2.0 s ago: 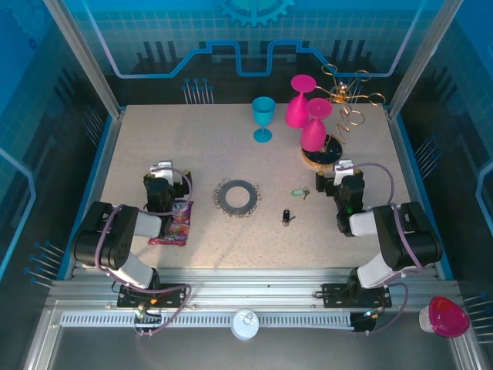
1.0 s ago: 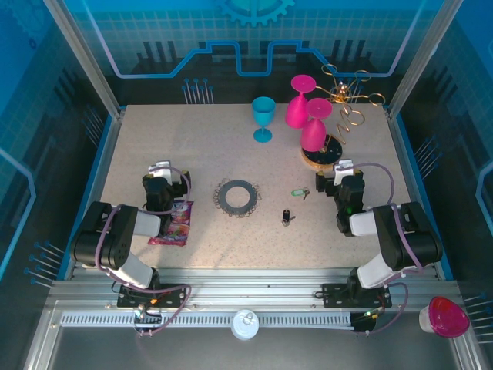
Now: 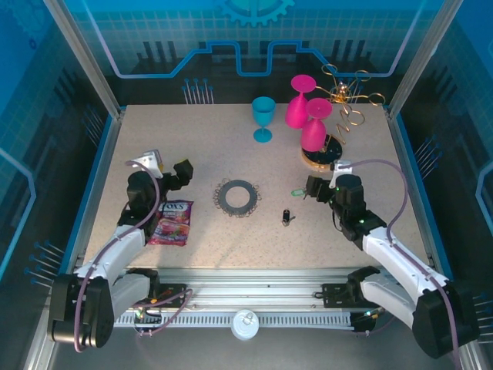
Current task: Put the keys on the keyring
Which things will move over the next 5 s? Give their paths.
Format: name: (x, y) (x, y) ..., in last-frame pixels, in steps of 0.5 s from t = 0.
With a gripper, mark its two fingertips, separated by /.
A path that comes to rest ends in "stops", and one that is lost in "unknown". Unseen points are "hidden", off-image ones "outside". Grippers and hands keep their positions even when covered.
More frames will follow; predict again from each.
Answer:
metal disc with keyrings: (237, 197) (237, 197) (237, 197) (237, 197) (237, 197) (237, 197) (238, 196) (231, 199) (234, 209) (242, 216) (243, 217)
robot's left gripper: (163, 164)/(186, 160) (190, 182)/(206, 175) (207, 183)/(219, 182) (210, 206)/(222, 205) (214, 209)/(220, 208) (217, 208)/(220, 207) (220, 204)/(220, 204) (225, 186)/(225, 186) (235, 196)/(235, 196) (241, 204)/(241, 204) (243, 208)/(243, 209)
robot's right gripper: (313, 177)/(332, 178) (299, 194)/(317, 194) (300, 192)/(317, 193) (302, 194)/(318, 195) (302, 195)/(318, 195) (303, 194)/(319, 195) (304, 194)/(320, 195) (302, 184)/(318, 183) (279, 187)/(288, 175) (255, 209)/(256, 201) (247, 210)/(248, 203)

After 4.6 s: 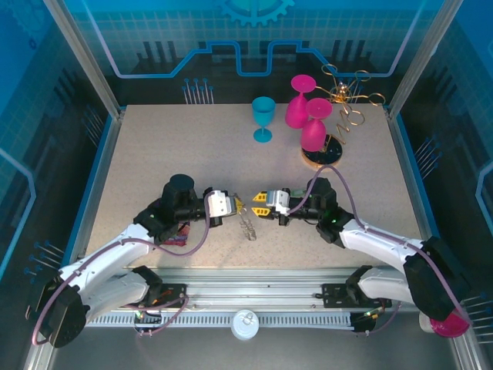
metal disc with keyrings: (243, 217) (243, 217) (243, 216) (244, 214) (245, 212) (243, 210) (243, 209) (243, 208) (244, 207) (247, 208) (246, 215)
robot's left gripper: (241, 205)/(241, 206) (243, 209)/(243, 209) (242, 208)/(242, 209) (230, 200)/(235, 218) (224, 202)/(232, 216) (227, 206)/(233, 219) (235, 213)/(238, 226) (241, 205)/(244, 217) (242, 206)/(245, 216) (241, 206)/(242, 209) (241, 210)/(241, 210)
robot's right gripper: (253, 208)/(254, 201) (246, 210)/(247, 204) (245, 209)/(245, 208) (246, 206)/(246, 205) (245, 202)/(245, 201) stops

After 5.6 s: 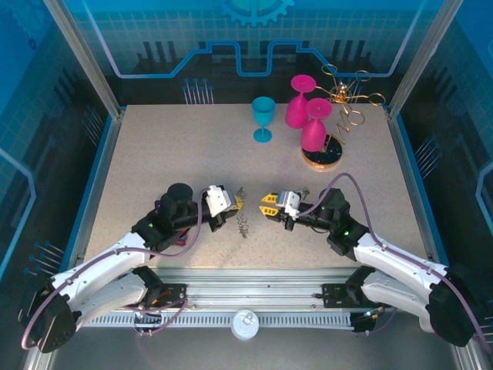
metal disc with keyrings: (242, 213) (251, 222) stops
robot's left gripper: (242, 203)/(242, 203) (249, 208)/(249, 208) (251, 208)/(251, 209) (251, 207)/(251, 208) (242, 205)/(244, 215) (242, 206)/(244, 214) (244, 213)/(244, 213) stops
robot's right gripper: (261, 207)/(262, 201) (255, 212)/(256, 205) (252, 213)/(253, 206) (251, 210)/(251, 209) (252, 207)/(252, 206) (250, 213)/(250, 212) (248, 215)/(248, 210) (250, 216)/(250, 209) (250, 213)/(250, 212) (251, 214)/(251, 213) (252, 215)/(252, 207)

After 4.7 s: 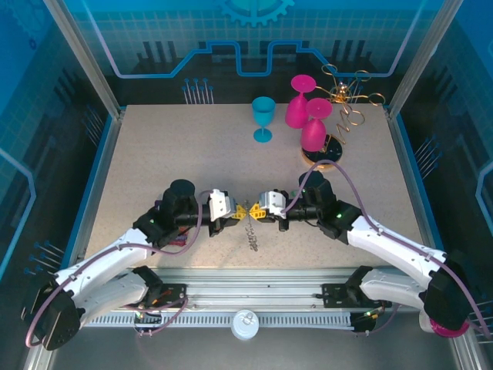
metal disc with keyrings: (250, 226) (248, 224) (248, 224) (248, 225) (246, 226) (260, 225) (280, 197) (301, 192) (315, 190) stops
robot's left gripper: (246, 214)/(246, 214) (245, 211)/(245, 211) (245, 215)/(245, 215) (245, 216)/(245, 217) (245, 214)/(245, 218) (230, 198)/(237, 215) (225, 194)/(236, 202) (256, 205)/(271, 205) (274, 215)/(290, 213) (277, 222)/(289, 222) (265, 219)/(270, 219)
robot's right gripper: (251, 214)/(251, 213) (256, 217)/(257, 208) (251, 219)/(251, 212) (248, 218)/(248, 213) (249, 216)/(249, 215) (260, 214)/(260, 213) (284, 185)/(284, 184) (311, 178)/(312, 177) (327, 175)/(327, 175) stops

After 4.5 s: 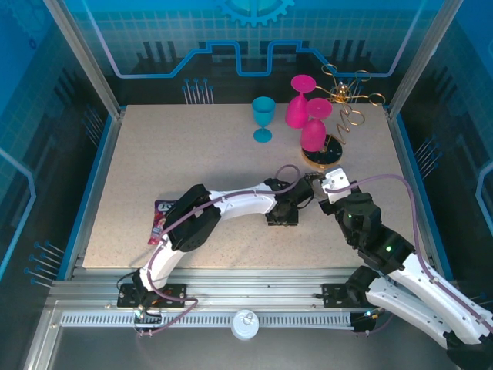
metal disc with keyrings: (316, 186) (314, 187) (313, 189) (312, 190) (311, 189) (311, 190) (310, 191) stops
robot's left gripper: (277, 222)/(289, 222) (266, 219)/(271, 219) (231, 216)/(242, 214) (238, 224)/(247, 221) (238, 223)/(245, 220) (240, 219)/(240, 219) (238, 220)/(239, 220) (243, 232)/(243, 232) (239, 233)/(247, 234) (238, 235)/(245, 234) (242, 233)/(244, 233)
robot's right gripper: (329, 175)/(329, 175) (329, 175)/(330, 175) (325, 176)/(326, 176) (321, 178)/(322, 177) (321, 178)/(322, 178) (320, 178)/(320, 178) (317, 180)/(318, 180) stops

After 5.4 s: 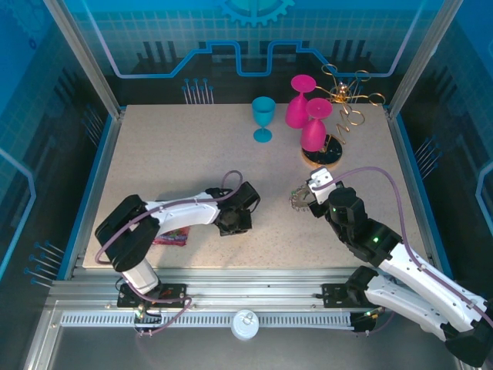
metal disc with keyrings: (309, 194) (283, 207) (267, 215) (257, 230) (254, 230) (252, 230) (249, 229) (248, 225) (247, 223) stops
robot's left gripper: (241, 229)/(241, 229) (229, 198)/(230, 198) (226, 198)/(226, 198) (238, 209)/(238, 210) (243, 215)/(243, 215) (243, 216)/(243, 217) (244, 217)/(244, 217) (244, 217)/(244, 217) (242, 216)/(242, 216) (241, 212)/(241, 219) (235, 208)/(236, 217)
robot's right gripper: (315, 181)/(316, 181) (289, 194)/(290, 193) (267, 206)/(267, 205) (256, 219)/(256, 219) (252, 220)/(252, 219) (251, 221)/(250, 220) (250, 219)/(250, 218) (249, 217)/(249, 216) (249, 215)/(249, 214) stops

